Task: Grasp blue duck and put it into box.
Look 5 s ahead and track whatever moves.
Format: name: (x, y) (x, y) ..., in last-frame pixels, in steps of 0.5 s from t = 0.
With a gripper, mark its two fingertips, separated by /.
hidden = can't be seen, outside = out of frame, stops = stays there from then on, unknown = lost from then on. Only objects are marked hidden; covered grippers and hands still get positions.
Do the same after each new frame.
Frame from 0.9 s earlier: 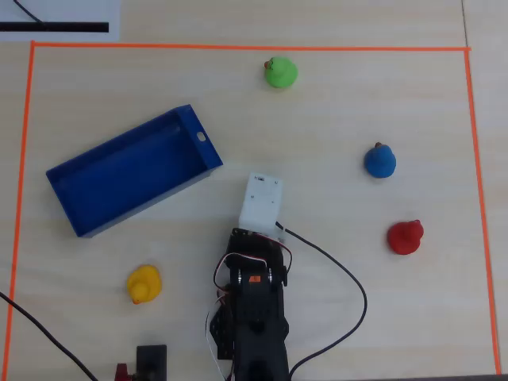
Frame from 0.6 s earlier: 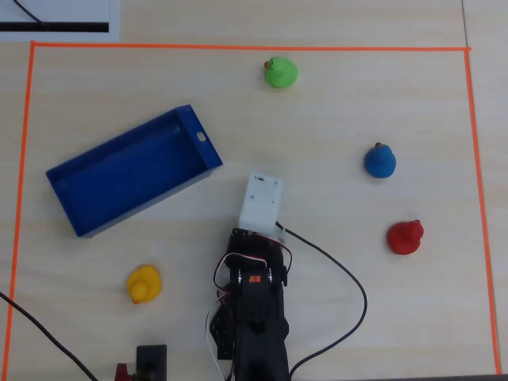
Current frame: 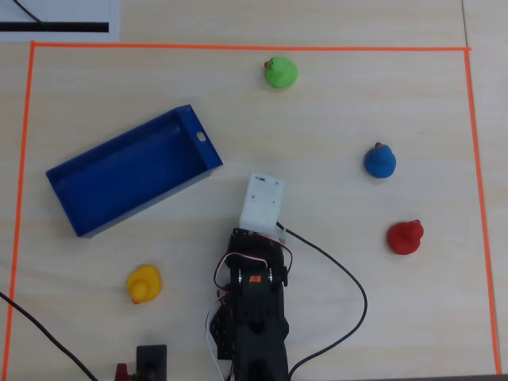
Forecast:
blue duck: (380, 160) (380, 160) (380, 160) hidden hidden hidden hidden hidden hidden (111, 185) (111, 185)
black robot gripper: (252, 237)/(259, 237) (255, 232)/(262, 233) (302, 115)/(337, 129) (352, 110)/(389, 141) (360, 121)/(391, 158) (313, 129)/(340, 161) (228, 135)/(252, 153) (144, 141)/(165, 146) (97, 167)/(124, 174) (239, 144)/(248, 146) (248, 186)/(256, 188)

